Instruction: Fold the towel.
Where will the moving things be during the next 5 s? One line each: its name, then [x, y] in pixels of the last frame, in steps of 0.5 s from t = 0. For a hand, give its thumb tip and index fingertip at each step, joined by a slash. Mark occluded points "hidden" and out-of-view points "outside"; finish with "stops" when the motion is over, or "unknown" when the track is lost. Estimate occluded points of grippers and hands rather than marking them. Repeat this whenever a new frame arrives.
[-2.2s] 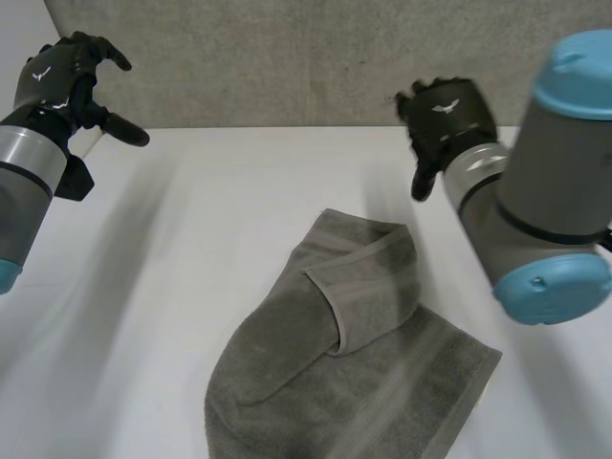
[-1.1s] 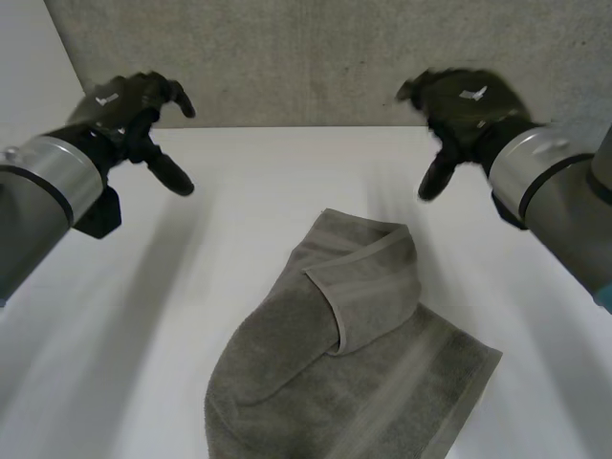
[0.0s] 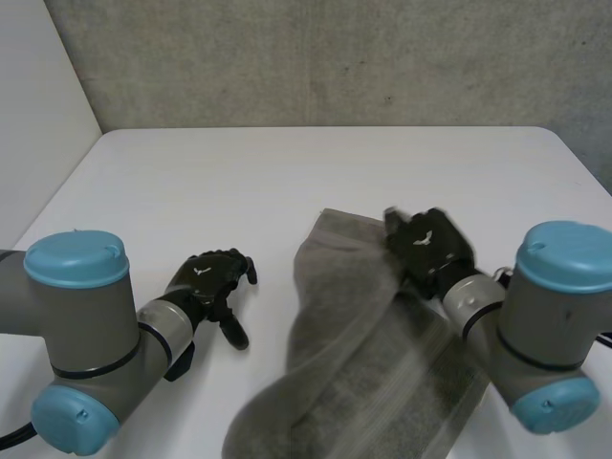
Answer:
gray towel: [365, 349] [390, 339] [394, 339] [392, 335] [390, 336] [374, 315] [341, 255] [278, 173] [263, 243] [286, 148] [288, 180]
left robot hand: [244, 346]/[253, 282] [286, 382]/[303, 314] [318, 408]/[355, 357] [292, 361]/[316, 309] [290, 348]/[309, 286] [306, 334]/[326, 276] [254, 228]/[263, 204] [168, 167]/[174, 145] [152, 211]/[168, 193] [139, 71]/[152, 50] [166, 142]/[177, 122]
right robot hand: [400, 268]/[390, 244] [443, 251]/[428, 227] [443, 252]/[427, 229] [437, 213]/[427, 189] [429, 191]/[424, 167] [417, 191]/[413, 163] [410, 166]/[404, 133] [399, 179]/[385, 160] [404, 209]/[387, 192] [422, 64]/[408, 44] [410, 152]/[395, 134]

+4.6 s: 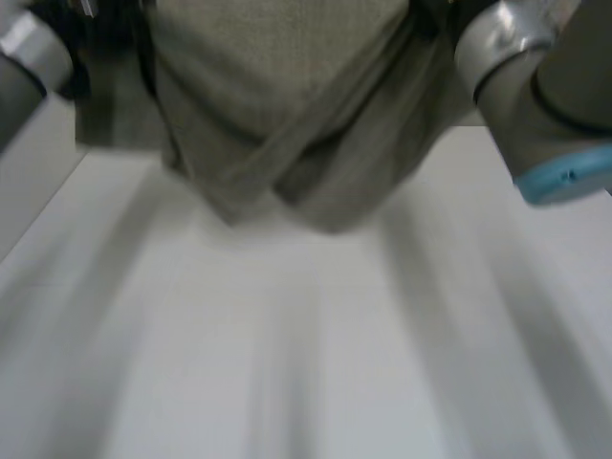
gray towel: [292, 122] [287, 194] [287, 247] [298, 260] [306, 261] [309, 271] [315, 282] [318, 285] [318, 285] [321, 275] [320, 246]
left robot hand: [136, 36]/[148, 14] [173, 169]/[184, 149] [194, 271]/[215, 244] [177, 307]/[208, 255] [160, 325]/[185, 253] [176, 354]/[203, 280] [198, 377]/[228, 303] [197, 363]/[219, 315] [188, 337]/[199, 316] [169, 297]/[178, 278] [109, 203]/[116, 187]
right robot hand: [426, 29]/[413, 8] [406, 182]/[391, 166] [406, 286]/[387, 271] [401, 280]/[363, 237] [360, 263]/[320, 208] [374, 279]/[349, 252] [402, 292]/[359, 246] [394, 306]/[340, 247] [365, 299]/[319, 245] [341, 246]/[306, 208] [356, 186]/[325, 163]

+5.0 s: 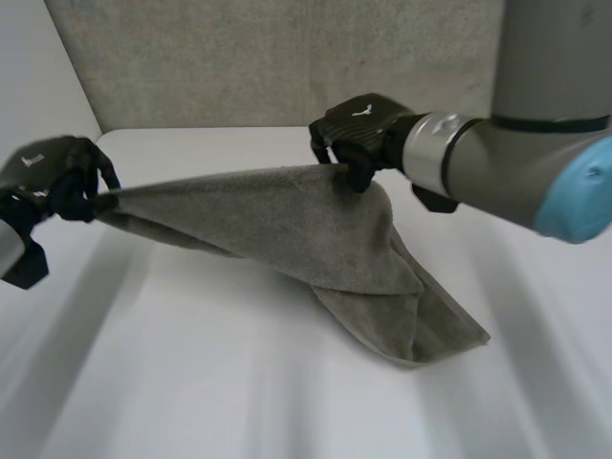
gray towel: [320, 246] [322, 203] [295, 223] [281, 241] [289, 235] [292, 231] [288, 226] [320, 151] [279, 176] [258, 57] [285, 150]
left robot hand: [109, 203]/[116, 187] [159, 141]/[171, 128] [172, 180]/[183, 165] [172, 232]/[184, 216] [148, 221]/[158, 207] [134, 213]/[144, 200] [126, 205]/[137, 191] [82, 93]/[97, 72] [98, 71]/[108, 54] outside outside
right robot hand: [356, 186]/[325, 163] [354, 132]/[326, 99] [343, 192]/[312, 160] [340, 252]/[306, 222] [402, 255]/[374, 209] [417, 263]/[400, 219] [421, 218]/[412, 192] [518, 55]/[505, 34] [457, 79]/[440, 55] [442, 10]/[430, 0] [459, 131]/[438, 113]

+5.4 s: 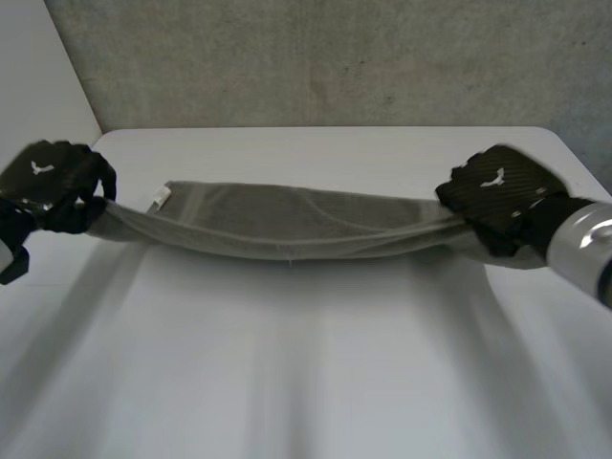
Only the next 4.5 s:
gray towel: [306, 224] [311, 246] [306, 247] [306, 256] [306, 256] [306, 255] [345, 260] [384, 266] [331, 268] [329, 267]
left robot hand: [100, 208]/[111, 198] [110, 187]/[123, 176] [145, 188]/[155, 176] [163, 195]/[175, 137] [157, 208]/[162, 146] [151, 221]/[149, 155] [149, 229]/[144, 161] [151, 232]/[147, 164] [156, 237]/[153, 169] [165, 241]/[164, 172]
right robot hand: [473, 228]/[445, 203] [473, 202]/[449, 186] [435, 208]/[414, 191] [447, 210]/[411, 153] [465, 241]/[437, 194] [484, 273]/[464, 236] [497, 244]/[479, 212] [453, 206]/[433, 175] [281, 280]/[255, 248] [434, 315]/[406, 256]

